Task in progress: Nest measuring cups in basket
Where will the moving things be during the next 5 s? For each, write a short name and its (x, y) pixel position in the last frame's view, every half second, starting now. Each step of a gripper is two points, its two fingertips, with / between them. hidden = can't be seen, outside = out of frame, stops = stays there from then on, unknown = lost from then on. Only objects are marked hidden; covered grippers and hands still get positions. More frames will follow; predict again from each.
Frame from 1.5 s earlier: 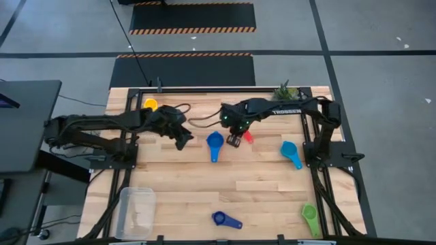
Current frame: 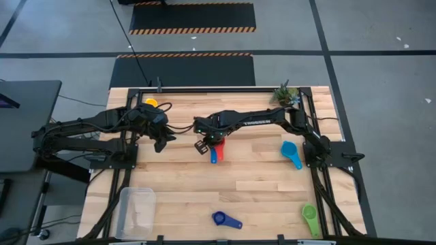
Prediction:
blue measuring cup: (214, 145) (210, 145) (206, 146) stops
red measuring cup: (218, 142) (213, 144) (208, 145) stops
robot's left gripper: (175, 134)/(176, 139) (174, 134)/(175, 139) (174, 134)/(175, 139) (171, 137)/(174, 141) (176, 143)/(179, 147) (190, 154)/(193, 158) (197, 155)/(199, 160) (201, 154)/(202, 160) (202, 155)/(203, 160) (199, 153)/(199, 159) (197, 152)/(197, 158)
robot's right gripper: (208, 146)/(209, 145) (203, 147)/(206, 145) (204, 138)/(207, 135) (224, 132)/(225, 131) (231, 140)/(231, 140) (222, 150)/(222, 150) (219, 154)/(219, 154) (213, 154)/(213, 154) (214, 154)/(214, 154) (224, 146)/(224, 146) (226, 131)/(226, 131)

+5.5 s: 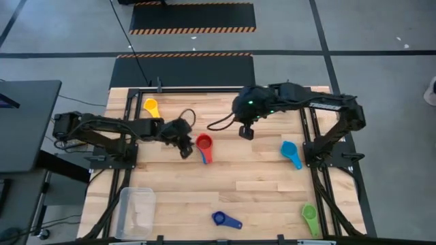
red measuring cup: (205, 146) (205, 146) (205, 146) (205, 146) (205, 146) (205, 146) (205, 146) (205, 146) (205, 146) (206, 145) (215, 144)
light blue measuring cup: (291, 153) (291, 153) (291, 153) (291, 153) (291, 153) (291, 153) (291, 153) (279, 150) (266, 143) (260, 137) (260, 137)
robot's left gripper: (192, 139)/(194, 144) (189, 132)/(192, 135) (190, 134)/(193, 138) (190, 136)/(193, 139) (190, 137)/(193, 140) (190, 137)/(193, 140) (190, 138)/(193, 142) (184, 141)/(186, 143) (183, 143)/(185, 146) (196, 146)/(197, 149) (207, 142)/(209, 146)
robot's right gripper: (233, 121)/(233, 121) (249, 118)/(249, 117) (279, 126)/(279, 126) (286, 135)/(286, 135) (284, 149)/(286, 148) (285, 157)/(289, 153) (282, 160)/(285, 156) (272, 155)/(272, 154) (251, 141)/(251, 141) stops

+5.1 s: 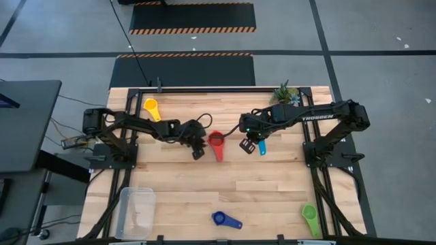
light blue measuring cup: (260, 137) (246, 139) (224, 136) (219, 141) stops
robot's left gripper: (205, 142)/(207, 145) (189, 135)/(191, 139) (170, 134)/(172, 138) (154, 133)/(156, 137) (150, 134)/(152, 138) (150, 134)/(152, 138) (148, 133)/(150, 136) (150, 130)/(152, 133) (150, 121)/(154, 123) (155, 106)/(159, 105) (154, 106)/(158, 105)
robot's right gripper: (249, 139)/(249, 139) (234, 140)/(235, 139) (214, 136)/(214, 136) (210, 141)/(210, 141) (211, 141)/(212, 140) (211, 144)/(214, 143) (202, 134)/(205, 133) (218, 131)/(219, 129) (248, 116)/(248, 116) (251, 115)/(251, 115) (252, 116)/(252, 116)

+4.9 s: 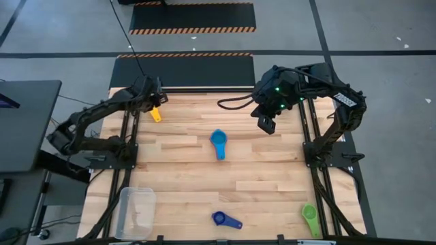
yellow measuring cup: (153, 109) (153, 109) (154, 111) (156, 114) (160, 119) (165, 124) (168, 126) stops
robot's left gripper: (154, 105)/(158, 103) (155, 106)/(158, 105) (154, 107)/(158, 105) (156, 110)/(159, 109) (160, 115)/(160, 115) (169, 124)/(169, 124) (177, 113)/(177, 113) (176, 113)/(179, 114) (175, 122)/(179, 124) (175, 125)/(179, 127) (180, 128)/(180, 128)

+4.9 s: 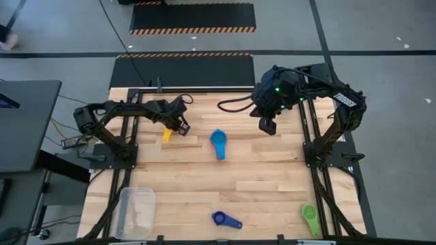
yellow measuring cup: (169, 128) (180, 124) (201, 136) (219, 138) (220, 140) (220, 143) stops
robot's left gripper: (179, 128)/(179, 128) (191, 122)/(192, 122) (211, 129)/(211, 129) (228, 132)/(229, 132) (225, 136)/(225, 137) (223, 140)/(226, 141) (226, 137)/(230, 138) (217, 132)/(220, 135) (198, 123)/(201, 127) (189, 117)/(191, 121) (190, 117)/(192, 121)
robot's right gripper: (251, 116)/(251, 116) (260, 110)/(260, 109) (272, 92)/(272, 92) (272, 93)/(272, 93) (271, 96)/(271, 95) (271, 96)/(271, 95) (271, 96)/(271, 96) (271, 107)/(271, 107) (272, 135)/(272, 135) (307, 165)/(307, 164) (319, 179)/(319, 175)

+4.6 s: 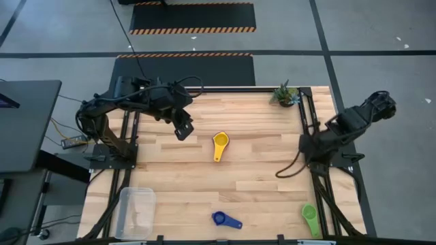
green measuring cup: (311, 218) (311, 218) (311, 218) (311, 218) (311, 218) (307, 215) (285, 200) (250, 174) (225, 150) (220, 145) (223, 143)
robot's left gripper: (189, 117)/(192, 121) (190, 117)/(192, 120) (190, 117)/(192, 120) (191, 117)/(194, 120) (194, 116)/(197, 119) (192, 116)/(195, 120) (184, 112)/(186, 116) (173, 108)/(175, 112) stops
robot's right gripper: (311, 168)/(311, 167) (317, 184)/(317, 179) (310, 208)/(310, 202) (313, 212)/(313, 205) (311, 211)/(310, 206) (310, 210)/(310, 209) (291, 197)/(291, 196) (246, 161)/(246, 160) (223, 138)/(223, 137) stops

